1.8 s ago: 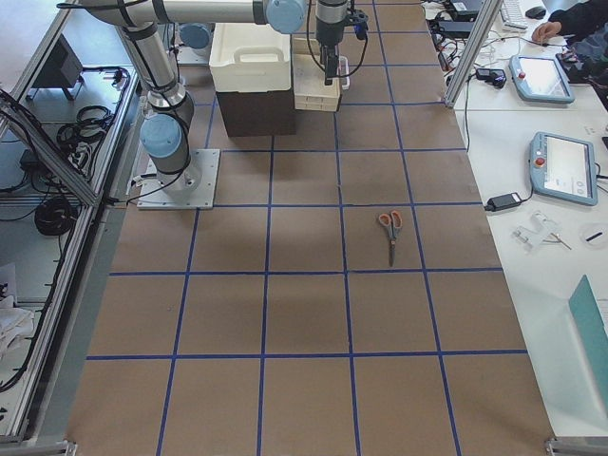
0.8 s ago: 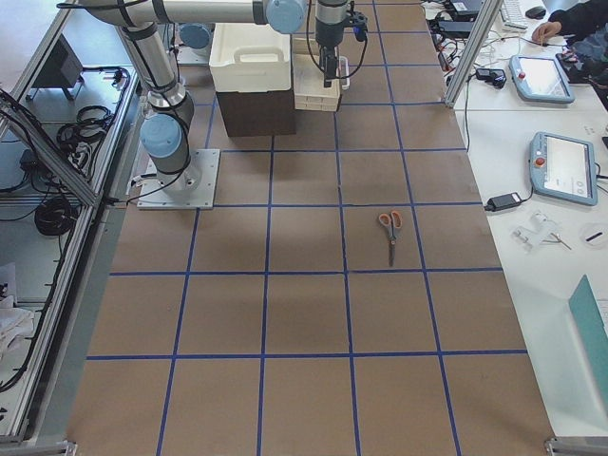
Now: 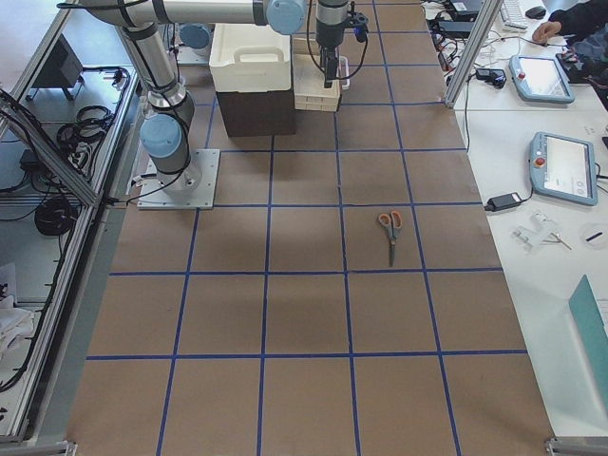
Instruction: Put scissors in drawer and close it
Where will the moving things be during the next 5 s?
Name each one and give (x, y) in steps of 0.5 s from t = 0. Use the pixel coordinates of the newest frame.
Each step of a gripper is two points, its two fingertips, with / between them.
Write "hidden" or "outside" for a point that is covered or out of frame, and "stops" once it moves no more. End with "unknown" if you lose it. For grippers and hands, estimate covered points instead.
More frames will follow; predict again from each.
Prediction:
left gripper: (329, 87)/(328, 67) (329, 87)/(328, 67) (330, 88)/(329, 68) (330, 89)/(329, 69) (336, 97)/(331, 77) (343, 109)/(333, 88) (350, 120)/(334, 100) (369, 155)/(346, 139) (388, 190)/(359, 180) (399, 213)/(367, 206) (402, 224)/(371, 220)

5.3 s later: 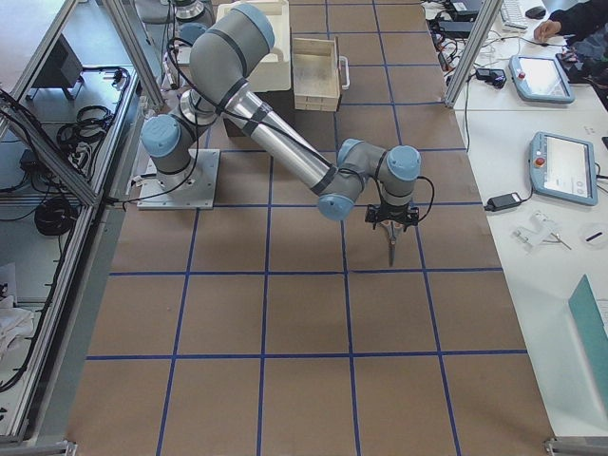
orange-handled scissors: (390, 235) (390, 235) (390, 235) (390, 235) (390, 235) (390, 225) (390, 198) (390, 170) (375, 127) (352, 74) (337, 57)
left gripper: (405, 231)/(374, 229) (407, 238)/(377, 236) (407, 240)/(380, 238) (403, 240)/(383, 238) (398, 239)/(386, 238) (395, 229)/(387, 228) (395, 202)/(387, 201) (394, 176)/(386, 175) (380, 132)/(371, 131) (357, 78)/(347, 77) (341, 61)/(332, 60)

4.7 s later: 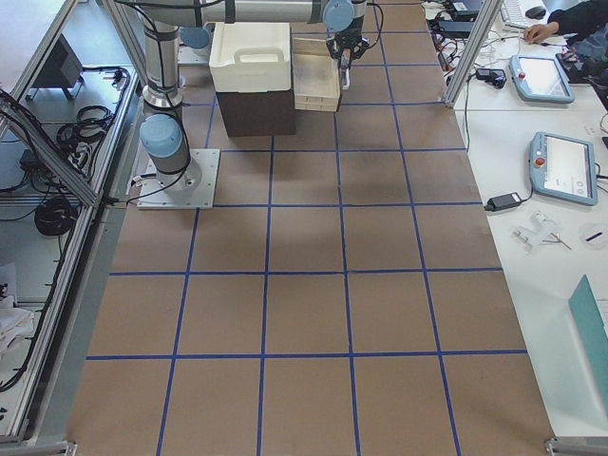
orange-handled scissors: (345, 58) (333, 57) (324, 59) (317, 65) (316, 68) (316, 71) stops
left gripper: (350, 62)/(340, 61) (338, 61)/(329, 60) (329, 63)/(321, 62) (322, 67)/(314, 66) (329, 66)/(319, 62) (342, 64)/(327, 54) (355, 61)/(335, 47) (352, 69)/(338, 52) (348, 76)/(340, 58) (345, 84)/(343, 63) (343, 85)/(341, 64)

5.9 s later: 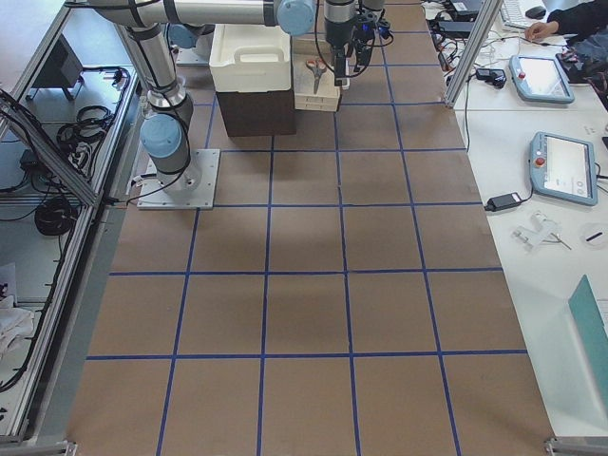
wooden drawer with white handle: (317, 74) (317, 74) (316, 74) (313, 73) (307, 72) (300, 72) (294, 72) (288, 72) (283, 72) (279, 72) (275, 71)
right gripper: (357, 71)/(356, 66) (354, 72)/(353, 66) (351, 72)/(350, 66) (347, 71)/(346, 66) (341, 70)/(340, 65) (334, 70)/(334, 65) (328, 70)/(328, 65) (322, 70)/(322, 65) (317, 70)/(317, 64) (313, 69)/(313, 63) (309, 68)/(309, 62)

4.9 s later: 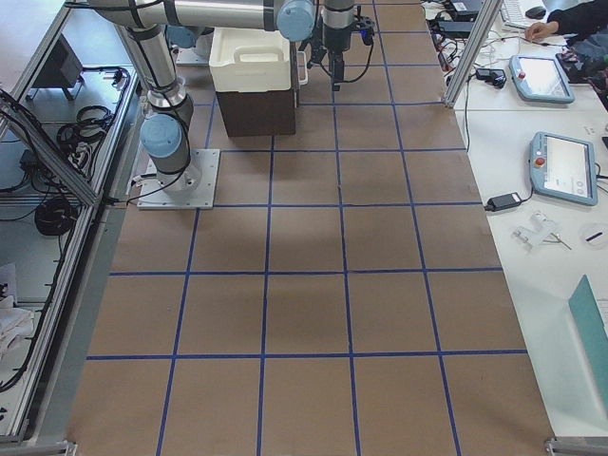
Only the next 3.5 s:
right gripper: (309, 68)/(309, 63) (313, 62)/(313, 57) (318, 57)/(318, 52) (321, 52)/(321, 48) outside outside outside outside

